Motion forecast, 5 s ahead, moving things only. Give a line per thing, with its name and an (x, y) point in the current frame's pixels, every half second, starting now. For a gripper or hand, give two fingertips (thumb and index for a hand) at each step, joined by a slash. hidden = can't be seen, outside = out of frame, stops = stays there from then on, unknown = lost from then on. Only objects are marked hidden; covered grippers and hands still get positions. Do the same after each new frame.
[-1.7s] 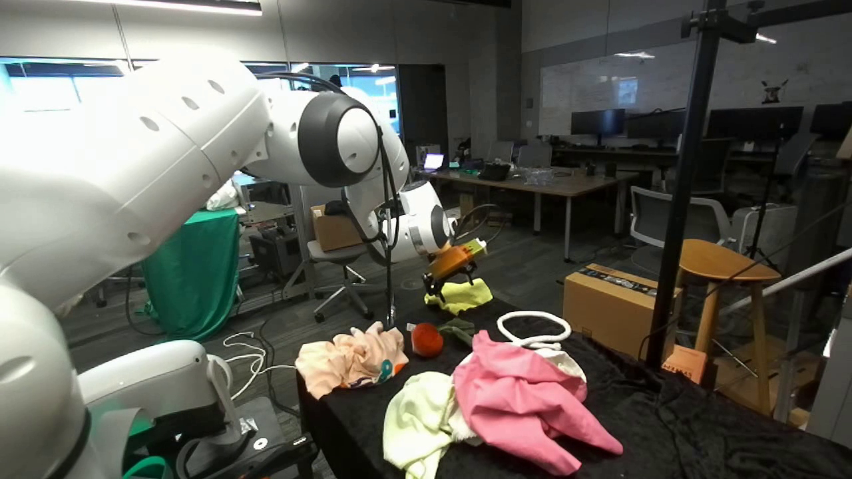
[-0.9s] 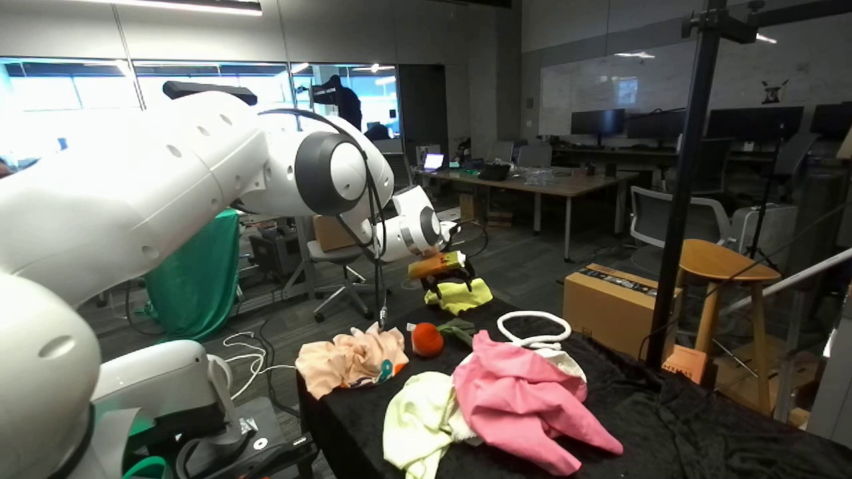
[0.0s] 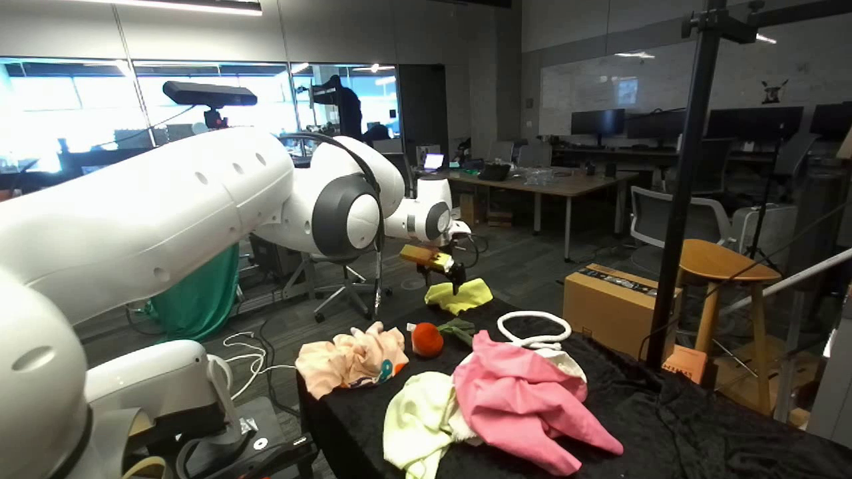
yellow cloth: (458, 295) (458, 295) (458, 296) (458, 296) (458, 297) (477, 297) (497, 297) (526, 286) (541, 287) (548, 295) (544, 306)
gripper: (456, 291)/(430, 284) (462, 296)/(438, 284) (457, 303)/(434, 291) (464, 294)/(448, 286) (467, 298)/(463, 297) (482, 298)/(480, 298) (509, 293)/(507, 293) (536, 270)/(534, 270) (554, 268)/(552, 269) (560, 276)/(557, 277) (555, 283)/(552, 284)

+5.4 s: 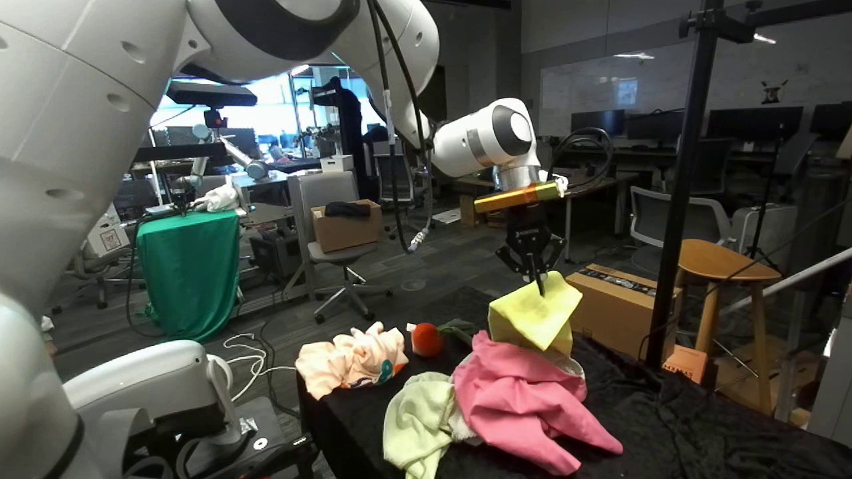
yellow cloth: (535, 315) (540, 351) (546, 387) stops
person's hand: outside outside (59, 357)/(55, 369) (65, 364)/(61, 379) outside (100, 343)/(94, 355) (114, 338)/(111, 348) (74, 348)/(71, 357) outside outside outside
gripper: (543, 293)/(539, 293) (553, 316)/(528, 318) (571, 309)/(521, 317) (578, 295)/(528, 301) (619, 268)/(568, 271) (602, 267)/(555, 264) (548, 258)/(506, 254) (505, 274)/(466, 271) (481, 322)/(441, 319) (455, 342)/(417, 337) (428, 345)/(392, 339)

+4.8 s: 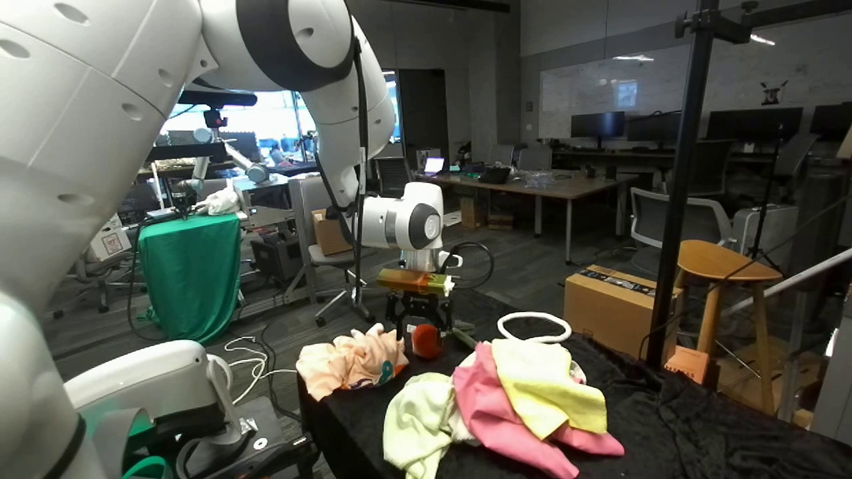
peach printed shirt: (351, 359) (351, 359) (351, 359) (351, 361) (351, 362) (351, 362) (353, 359) (358, 354) (400, 337) (441, 319) (477, 295)
gripper: (438, 344)/(401, 338) (415, 344)/(381, 336) (405, 347)/(373, 337) (391, 358)/(359, 349) (384, 362)/(352, 352) (376, 364)/(359, 359) (372, 356)/(370, 355) (392, 333)/(390, 333) (429, 288)/(427, 287) (457, 252)/(456, 252) (484, 230)/(483, 230)

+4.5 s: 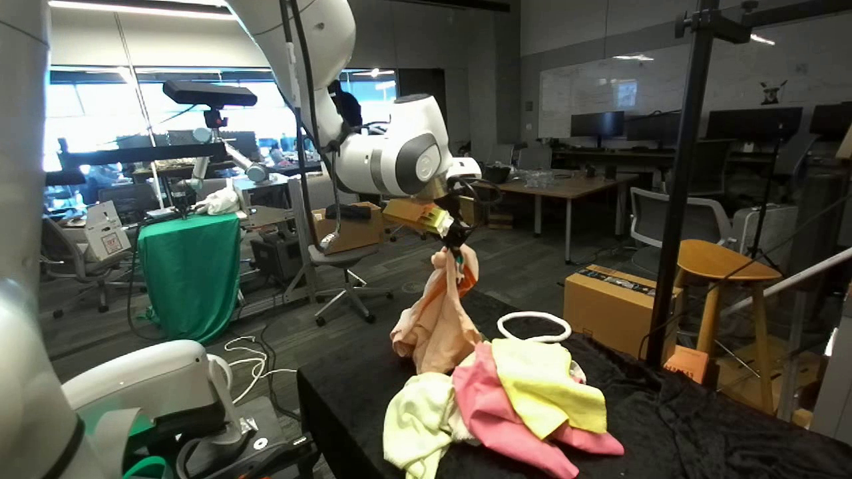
peach printed shirt: (438, 321) (475, 296) (512, 272) (534, 263) (526, 285) (524, 303) (528, 315) (533, 327) stops
gripper: (456, 254)/(454, 254) (482, 232)/(481, 231) (512, 203)/(510, 202) (528, 188)/(527, 188) (526, 219)/(524, 219) (520, 257)/(519, 256) (529, 276)/(520, 272) (537, 278)/(512, 269) (532, 287)/(501, 278) (492, 313)/(458, 307) (471, 329)/(439, 324)

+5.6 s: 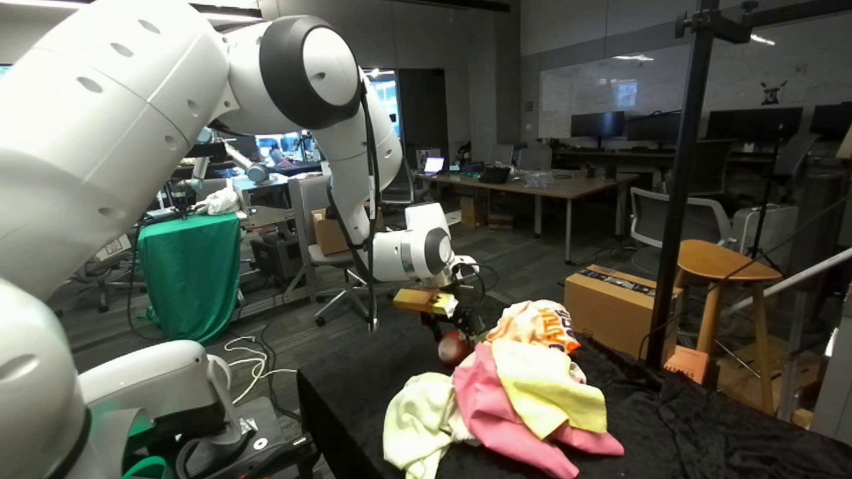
peach printed shirt: (534, 330) (534, 330) (534, 330) (535, 329) (536, 329) (541, 331) (545, 332) (547, 333) stops
red plush radish with green leaves: (459, 342) (461, 343) (465, 342) (471, 330) (478, 323) (489, 328) (499, 332) (502, 343) (507, 350) stops
gripper: (470, 345)/(440, 339) (479, 344)/(450, 337) (474, 343)/(461, 340) (471, 333)/(467, 332) (485, 316)/(480, 315) (509, 310)/(505, 309) (512, 323)/(508, 322) (504, 344)/(500, 343) (511, 351)/(507, 349) stops

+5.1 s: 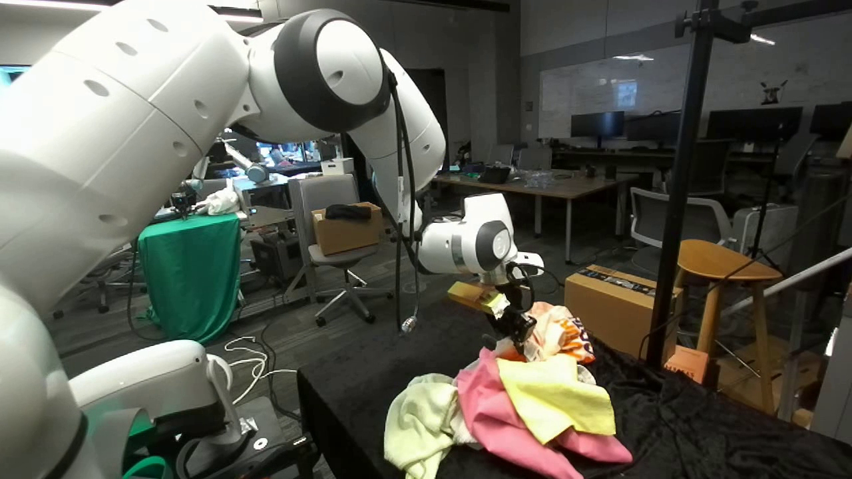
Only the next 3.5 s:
gripper: (519, 352)/(513, 349) (533, 351)/(509, 341) (538, 343)/(507, 330) (538, 336)/(506, 324) (536, 324)/(502, 315) (518, 293)/(479, 289) (496, 244)/(455, 246) (487, 220)/(441, 224)

